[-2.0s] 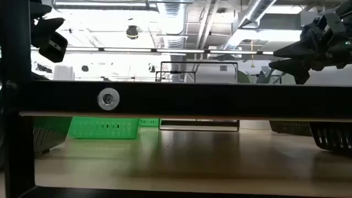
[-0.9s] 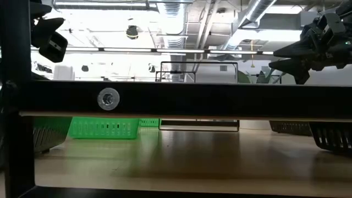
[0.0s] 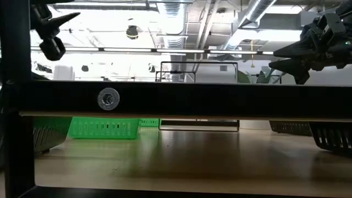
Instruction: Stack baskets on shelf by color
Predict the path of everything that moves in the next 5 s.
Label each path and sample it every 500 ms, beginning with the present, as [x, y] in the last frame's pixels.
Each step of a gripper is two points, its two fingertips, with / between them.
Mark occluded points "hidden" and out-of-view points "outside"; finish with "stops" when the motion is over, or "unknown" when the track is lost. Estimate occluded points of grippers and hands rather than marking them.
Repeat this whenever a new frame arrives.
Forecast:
black slotted basket: [105, 119] [105, 119] [105, 119] [105, 119] [105, 119] [111, 97] [117, 75] [136, 42] [168, 42] [187, 63] [206, 84]
robot's left gripper: [80, 12]/[76, 1] outside [78, 71]/[92, 65] [69, 93]/[88, 91] [66, 107]/[81, 107] [74, 115]/[75, 115] [87, 93]/[87, 93] [116, 52]/[116, 52] [152, 61]/[152, 61] [172, 86]/[172, 86] [173, 85]/[174, 84]

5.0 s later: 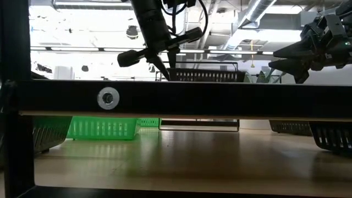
black slotted basket: hidden hidden hidden hidden hidden hidden hidden [97, 1] [173, 11] [210, 34] [216, 41]
robot's left gripper: [173, 85]/[174, 84] [169, 86]/[184, 81] [104, 40]/[115, 29] outside outside outside outside outside [129, 29]/[129, 29] [157, 58]/[157, 58] [164, 64]/[164, 64]

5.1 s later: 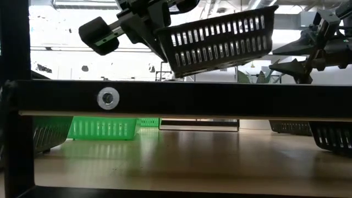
black slotted basket: [217, 42] [222, 48] [224, 75] [225, 85] stops
green slotted basket: [102, 122] [102, 122] [102, 122] [102, 122] [102, 122] [102, 122] [101, 120] [102, 115] [136, 60] [169, 4] [188, 1]
robot's left gripper: [169, 62]/[169, 62] [170, 61]/[173, 59] [166, 67]/[182, 59] [120, 56]/[134, 48] [122, 74]/[123, 72] [116, 102]/[114, 102] [103, 115]/[102, 115] [90, 92]/[90, 92] [103, 32]/[103, 32] [129, 1]/[130, 1] outside

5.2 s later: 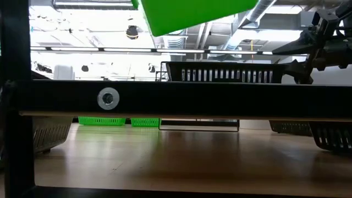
green slotted basket: [196, 0] [198, 4] [207, 7] [222, 10] [245, 14] [256, 27] [256, 47] stops
black slotted basket: [27, 118] [27, 118] [27, 118] [27, 118] [27, 118] [27, 118] [27, 118] [27, 118] [27, 118] [30, 117] [52, 97]
robot's left gripper: outside outside [130, 1]/[130, 1] outside outside [141, 17]/[155, 7] [125, 25]/[160, 0] [53, 32]/[50, 17] [40, 82]/[22, 72] [11, 119]/outside outside

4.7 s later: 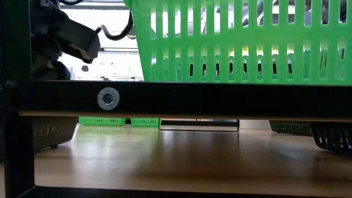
black slotted basket: [33, 117] [65, 83] [142, 17] [192, 9] [209, 26] [220, 44] [222, 58] [224, 76] stops
robot's left gripper: [11, 119]/[8, 119] outside [117, 23]/[117, 23] [166, 34]/[166, 34] [171, 52]/[171, 52] [183, 61]/[183, 61] [183, 66]/[183, 66] [177, 68]/[179, 68] [181, 68]/[190, 64] [180, 52]/[188, 47] [184, 60]/[185, 59]

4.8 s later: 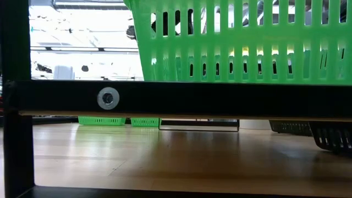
black slotted basket: [300, 119] [300, 119] [300, 119] [300, 119] [300, 119] [300, 119] [299, 119] [298, 114] [295, 92] [277, 62] [252, 48]
robot's left gripper: [189, 50]/[194, 46] [176, 73]/[177, 72] [187, 52]/[188, 52] [189, 63]/[189, 63] [191, 59]/[192, 59] [192, 50]/[204, 37] [192, 51]/[205, 36] [199, 45]/[212, 29] [217, 30]/[228, 12] [224, 20]/[232, 0] [225, 18]/outside
robot's right gripper: [271, 66]/[268, 80] [271, 66]/[268, 81] [270, 79]/[270, 91] [272, 83]/[275, 93] [306, 96]/[313, 99] [312, 118]/[320, 115] [315, 124]/[316, 123] [306, 105]/[306, 105] [301, 79]/[301, 79] [302, 36]/[302, 36] [284, 18]/[284, 18]

